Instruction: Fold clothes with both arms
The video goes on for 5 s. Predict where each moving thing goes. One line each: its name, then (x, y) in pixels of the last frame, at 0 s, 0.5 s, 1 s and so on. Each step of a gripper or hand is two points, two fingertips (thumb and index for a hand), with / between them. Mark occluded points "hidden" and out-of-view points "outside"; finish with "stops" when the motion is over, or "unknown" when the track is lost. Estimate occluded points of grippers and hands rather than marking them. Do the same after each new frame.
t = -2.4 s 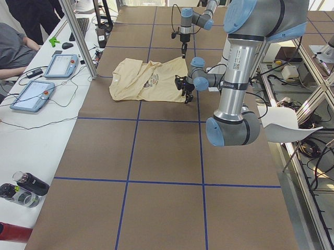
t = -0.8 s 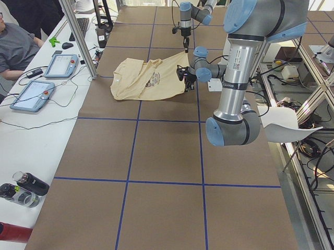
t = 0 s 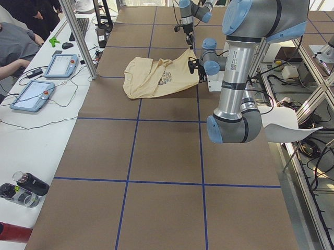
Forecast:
pale yellow T-shirt: (161, 78) (153, 79) (148, 78) (146, 78) (145, 78) stops
robot's left gripper: (200, 83)/(199, 82) (182, 76)/(182, 76) (164, 75)/(164, 74) (147, 75)/(147, 75) (137, 79)/(137, 78) (134, 83)/(134, 82) (133, 85)/(133, 85) (131, 87)/(131, 87) (129, 89)/(129, 88) (129, 91)/(128, 84) (128, 88)/(127, 77)
robot's right gripper: (192, 49)/(192, 49) (175, 47)/(176, 47) (160, 41)/(160, 41) (150, 42)/(150, 42) (145, 44)/(145, 44) (139, 49)/(139, 49) (136, 52)/(136, 52) (135, 52)/(135, 52) (135, 52)/(135, 52) (134, 53)/(135, 52) (133, 53)/(139, 51)

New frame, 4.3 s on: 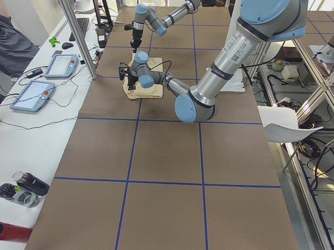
pale yellow T-shirt: (144, 79) (144, 79) (144, 79) (144, 79) (144, 79) (144, 79) (144, 79) (146, 79) (154, 79) (162, 79) (168, 79)
robot's left gripper: (129, 90)/(129, 86) (129, 91)/(127, 80) (130, 88)/(129, 77) (134, 88)/(133, 76) (135, 87)/(133, 75) (135, 89)/(134, 78) stops
robot's right gripper: (135, 53)/(135, 53) (132, 53)/(137, 51) (141, 55)/(147, 53) (158, 58)/(162, 55) (160, 61)/(164, 58) (158, 61)/(162, 58) (158, 62)/(162, 59) (159, 63)/(160, 61) (163, 63)/(163, 62) (181, 65)/(181, 65) (196, 70)/(196, 69)

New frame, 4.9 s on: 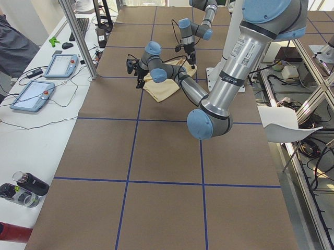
pale yellow T-shirt: (168, 79) (168, 79) (169, 80) (169, 80) (169, 80) (169, 80) (169, 79) (169, 79) (167, 78) (164, 77) (161, 77)
robot's left gripper: (137, 88)/(135, 76) (139, 88)/(137, 76) (152, 90)/(150, 78) (161, 97)/(158, 86) (160, 101)/(157, 91) (158, 103)/(156, 93) (158, 103)/(156, 93) (157, 99)/(157, 97) (156, 94)/(156, 94) (147, 89)/(147, 88) (137, 81)/(137, 81)
robot's right gripper: (193, 69)/(193, 68) (193, 69)/(195, 66) (170, 57)/(174, 55) (161, 50)/(165, 48) (160, 49)/(164, 48) (160, 49)/(164, 47) stops

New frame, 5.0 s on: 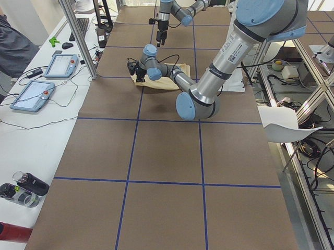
robot's left gripper: (137, 82)/(137, 81) (132, 81)/(132, 81) (129, 83)/(128, 79) (133, 86)/(131, 75) (140, 86)/(139, 74) (141, 86)/(140, 75) (142, 87)/(140, 76) stops
robot's right gripper: (159, 47)/(163, 46) (158, 47)/(162, 45) (159, 50)/(163, 48) (164, 55)/(165, 51) (174, 65)/(173, 58) (178, 71)/(175, 64) (177, 71)/(175, 63) (175, 68)/(172, 60) (173, 61)/(169, 53) (165, 61)/(162, 53) (157, 71)/(155, 63)

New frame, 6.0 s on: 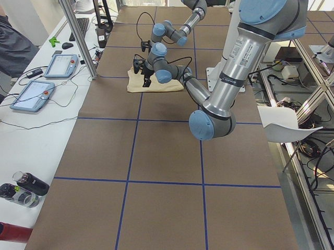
human hand on the right: outside outside (23, 51)/(26, 56) (25, 52)/(27, 57) (29, 54)/(30, 60) stops
robot's left gripper: (144, 87)/(142, 75) (144, 87)/(142, 75) (144, 86)/(142, 75) (153, 79)/(151, 66) (173, 82)/(169, 70) (182, 88)/(177, 77) (184, 90)/(180, 79) (184, 89)/(180, 80) (182, 86)/(181, 84) stops
robot's right gripper: (151, 66)/(149, 59) (147, 61)/(146, 54) (143, 61)/(143, 55) (158, 56)/(159, 52) (168, 57)/(169, 54) (170, 57)/(171, 55) (170, 57)/(171, 55) (170, 57)/(171, 54) (170, 57)/(171, 54) (172, 61)/(176, 58) (178, 68)/(182, 65)

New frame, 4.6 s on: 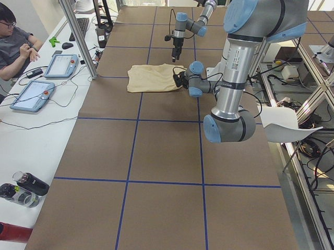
robot's left gripper: (181, 84)/(181, 84) (181, 84)/(181, 83) (181, 84)/(181, 83) (181, 84)/(181, 83) (181, 84)/(181, 84) (181, 85)/(181, 84) (181, 85)/(181, 84) (181, 84)/(181, 84) (186, 80)/(185, 79) (188, 78)/(188, 77) (174, 73)/(174, 72)
robot's right gripper: (173, 62)/(177, 60) (178, 69)/(182, 65) (178, 70)/(182, 66) (178, 71)/(182, 66) (178, 71)/(182, 67) (178, 72)/(182, 68) (179, 71)/(179, 70) (180, 70)/(180, 70) (186, 67)/(187, 67) (184, 65)/(185, 64) (173, 59)/(174, 59)

